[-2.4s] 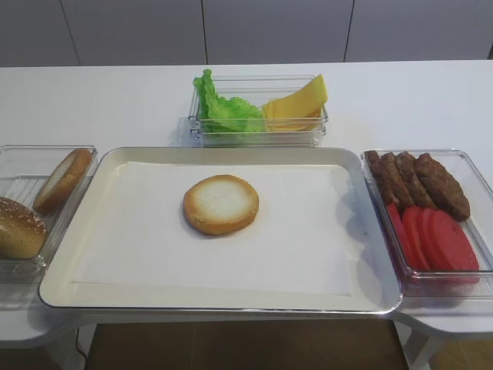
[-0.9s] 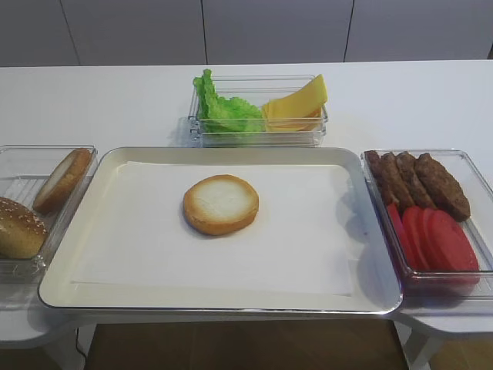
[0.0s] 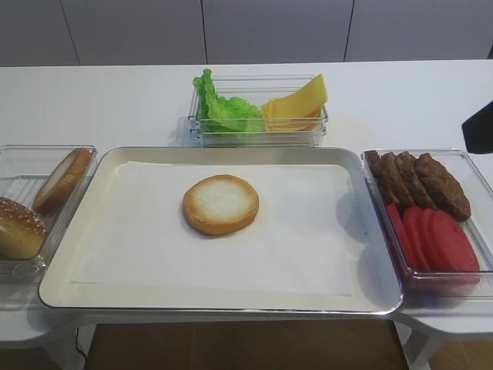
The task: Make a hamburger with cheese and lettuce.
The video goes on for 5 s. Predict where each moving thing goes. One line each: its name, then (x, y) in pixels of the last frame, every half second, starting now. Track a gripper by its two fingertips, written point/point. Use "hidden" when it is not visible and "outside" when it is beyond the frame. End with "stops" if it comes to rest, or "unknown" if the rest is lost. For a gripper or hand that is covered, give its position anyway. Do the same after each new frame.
robot's right gripper: (470, 140)/outside (399, 137)/(453, 137) (303, 123)/(361, 114) (275, 111)/(332, 103) (252, 93)/(306, 86) (217, 71)/(268, 73) (197, 53)/(245, 57) (194, 69)/(239, 69) (190, 66)/(234, 67) (190, 78)/(234, 78) (196, 79)/(239, 76)

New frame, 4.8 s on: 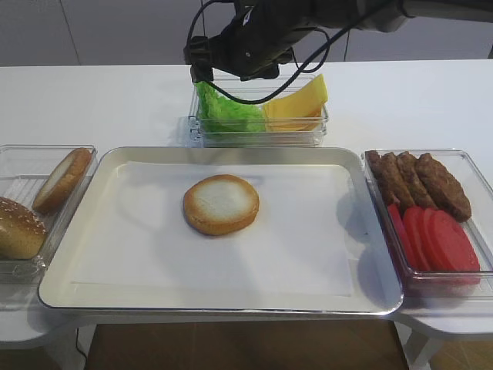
green lettuce leaf: (223, 107) (225, 107) (227, 107) (229, 107) (233, 103) (240, 94) (251, 83) (265, 78) (274, 102) (264, 127) (260, 141)
robot's right gripper: (193, 77)/(237, 75) (203, 80)/(245, 77) (208, 79)/(241, 77) (215, 80)/(229, 80) (221, 83)/(222, 83) (226, 55)/(228, 55) (238, 39)/(240, 39) (260, 39)/(262, 39) (273, 68)/(275, 68) (244, 91)/(246, 91) (244, 115)/(246, 115)

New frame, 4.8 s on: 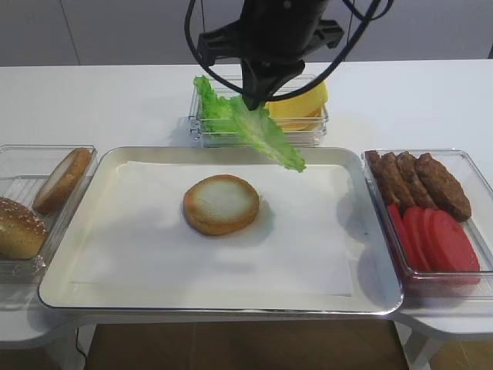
green lettuce leaf: (265, 133) (253, 153) (243, 156) (235, 164) (233, 167) (219, 195) (210, 211) stops
robot's right gripper: (247, 103)/(249, 102) (240, 120)/(243, 120) (233, 123)/(235, 122) (223, 134)/(225, 134) (216, 139)/(218, 139) (211, 140)/(214, 140) (206, 141)/(219, 139) (209, 136)/(224, 134) (215, 85)/(231, 83) (259, 2)/outside outside

